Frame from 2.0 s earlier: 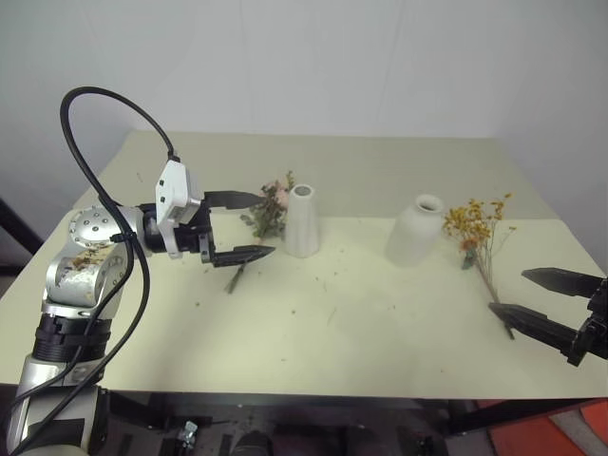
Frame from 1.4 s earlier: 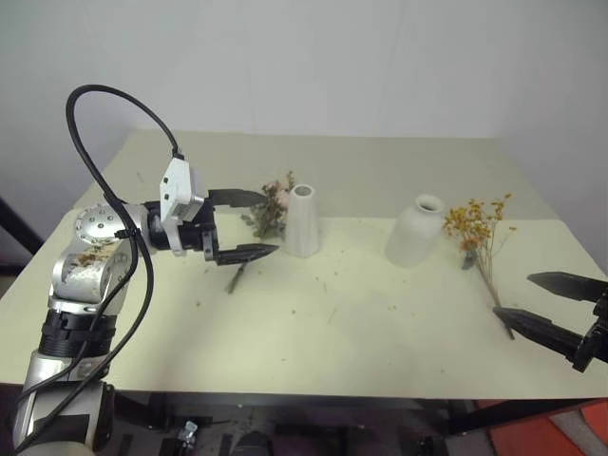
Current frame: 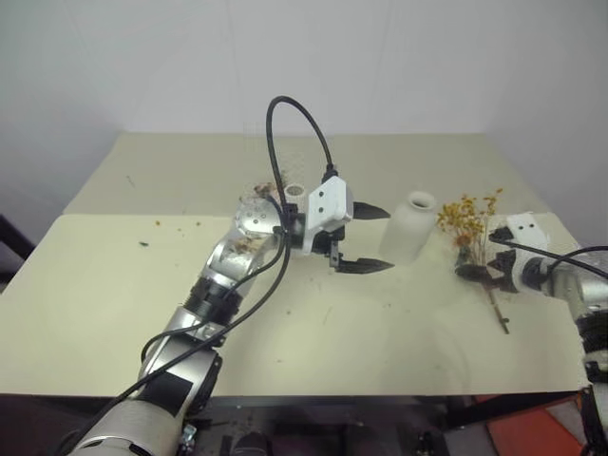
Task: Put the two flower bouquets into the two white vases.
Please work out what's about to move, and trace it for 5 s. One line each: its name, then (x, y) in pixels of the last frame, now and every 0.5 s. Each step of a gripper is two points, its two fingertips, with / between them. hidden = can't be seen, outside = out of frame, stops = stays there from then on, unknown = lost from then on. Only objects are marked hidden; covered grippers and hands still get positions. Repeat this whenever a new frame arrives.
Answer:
yellow flower bouquet: (471, 239) (487, 219) (521, 168) (526, 74) (513, 55) (495, 65) (473, 87) (458, 100) (450, 124) (444, 154) (440, 160)
left gripper: (390, 216)/(394, 265) (380, 220)/(385, 269) (372, 220)/(378, 268) (357, 204)/(369, 249) (346, 202)/(360, 245) (344, 202)/(359, 245) (344, 202)/(359, 244) (340, 208)/(355, 249) (336, 211)/(351, 250) (336, 212)/(351, 251) (286, 208)/(306, 241)
right gripper: (486, 263)/(455, 271) (484, 249)/(475, 253) (505, 212)/(498, 217) (499, 109)/(493, 109) (480, 89)/(474, 87) (461, 102)/(455, 101) (439, 132)/(432, 131) (440, 139)/(416, 142) (453, 160)/(414, 162) (452, 182)/(410, 191) (485, 214)/(445, 235)

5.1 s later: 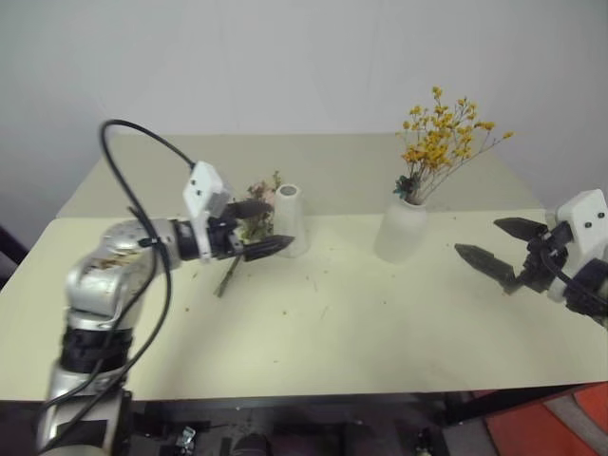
pink rose bouquet: (252, 222) (254, 221) (257, 220) (260, 219) (262, 219) (246, 204) (233, 141) (231, 89) (228, 36) (248, 53) (257, 66)
left gripper: (274, 207)/(295, 238) (245, 214)/(265, 242) (249, 222)/(265, 243) (255, 230)/(266, 244) (265, 241)/(269, 245) (249, 234)/(252, 237) (247, 174)/(250, 176) (250, 119)/(254, 120) (254, 65)/(257, 64) (268, 94)/(273, 93) (275, 105)/(280, 104)
right gripper: (494, 221)/(454, 245) (448, 227)/(415, 255) (421, 219)/(388, 247) (399, 212)/(367, 240) (401, 211)/(369, 237) (403, 214)/(370, 239) (403, 215)/(368, 242) (402, 217)/(366, 245) (402, 219)/(364, 249) (408, 223)/(369, 253) (416, 227)/(375, 254)

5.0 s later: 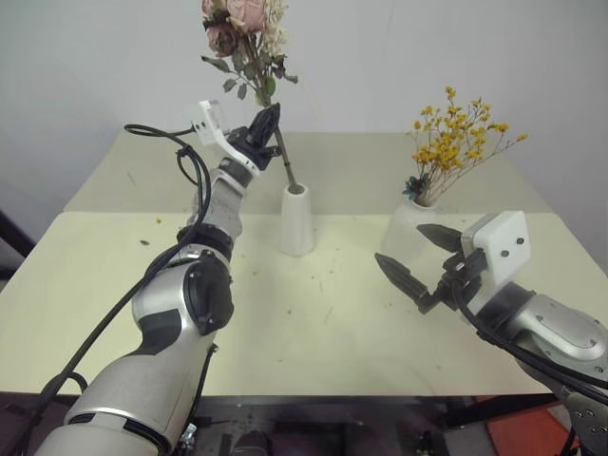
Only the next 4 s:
pink rose bouquet: (257, 66) (271, 77) (288, 87) (305, 98) (309, 106) (312, 116) (308, 133) stops
left gripper: (275, 105)/(280, 104) (286, 116)/(291, 115) (297, 132)/(303, 132) (305, 150)/(312, 152) (301, 159)/(313, 162) (292, 155)/(319, 167) (275, 160)/(300, 177) (242, 178)/(257, 207) (238, 197)/(246, 236)
right gripper: (416, 227)/(375, 254) (420, 228)/(377, 253) (422, 230)/(379, 254) (425, 231)/(381, 255) (424, 231)/(382, 255) (419, 230)/(378, 255) (417, 232)/(377, 256) (440, 234)/(399, 258) (504, 246)/(459, 271)

